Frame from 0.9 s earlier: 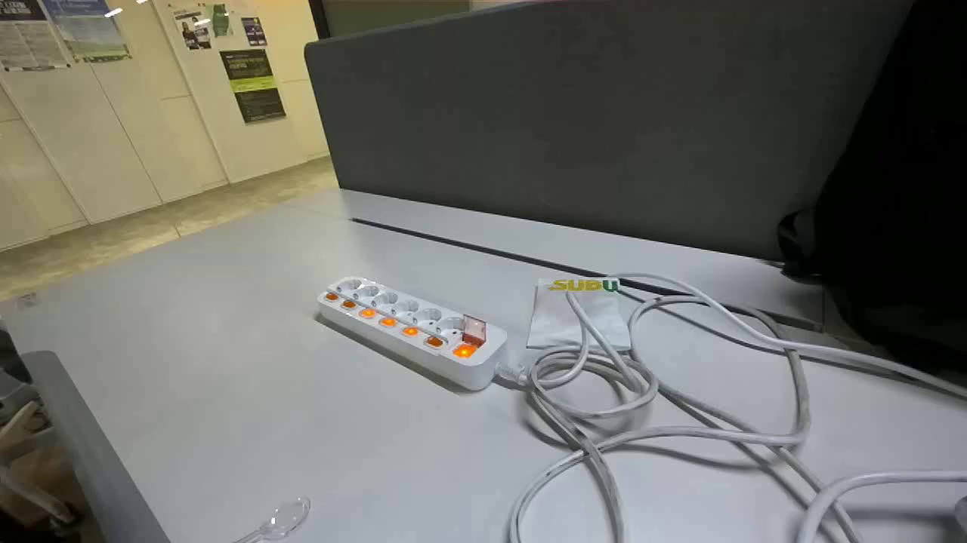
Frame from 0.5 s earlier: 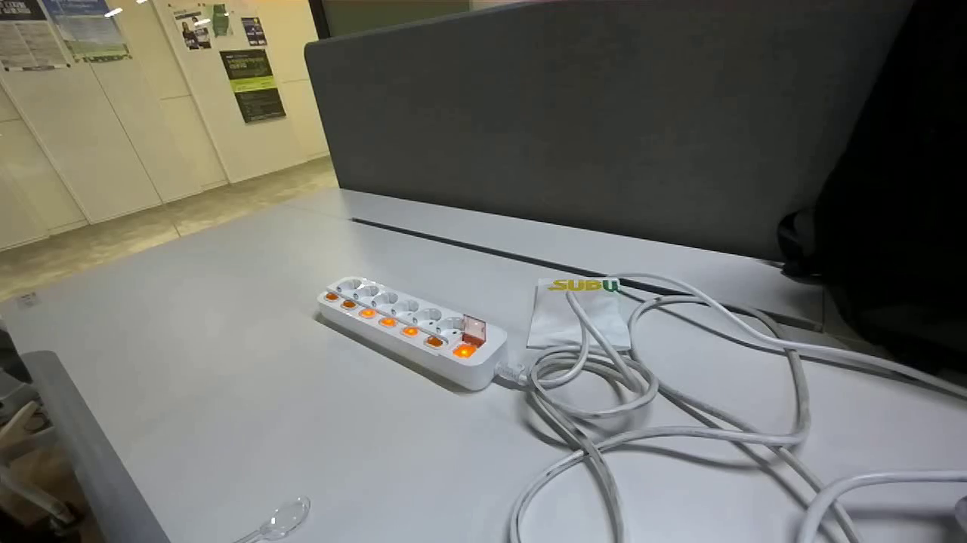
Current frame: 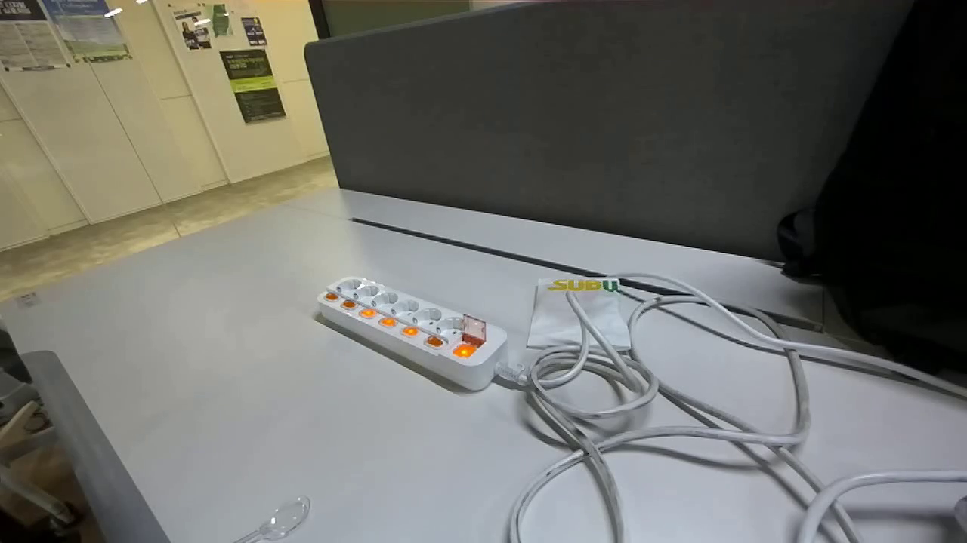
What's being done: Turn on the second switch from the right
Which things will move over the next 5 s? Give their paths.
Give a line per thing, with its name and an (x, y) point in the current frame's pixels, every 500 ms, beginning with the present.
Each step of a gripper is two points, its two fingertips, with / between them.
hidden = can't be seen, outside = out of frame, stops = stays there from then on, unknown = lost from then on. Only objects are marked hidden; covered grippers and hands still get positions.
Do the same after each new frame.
black robot gripper: outside outside (438, 52)/(528, 20) (417, 159)/(433, 156) (398, 214)/(409, 212) (384, 258)/(392, 256) (393, 273)/(401, 272) (404, 288)/(411, 286) (416, 299)/(424, 297) (428, 307)/(436, 306) (424, 329)/(431, 327)

